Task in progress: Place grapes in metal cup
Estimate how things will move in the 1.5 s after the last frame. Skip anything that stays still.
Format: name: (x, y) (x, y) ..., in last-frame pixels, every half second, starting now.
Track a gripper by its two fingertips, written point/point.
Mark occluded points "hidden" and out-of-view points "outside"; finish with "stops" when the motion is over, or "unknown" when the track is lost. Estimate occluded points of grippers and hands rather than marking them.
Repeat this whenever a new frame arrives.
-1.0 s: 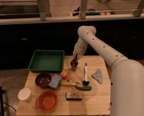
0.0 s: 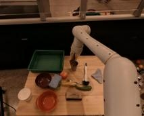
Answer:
robot's right gripper: (74, 61)/(72, 61) (74, 62)/(73, 61) (78, 63)/(71, 60) (81, 64)/(68, 58)

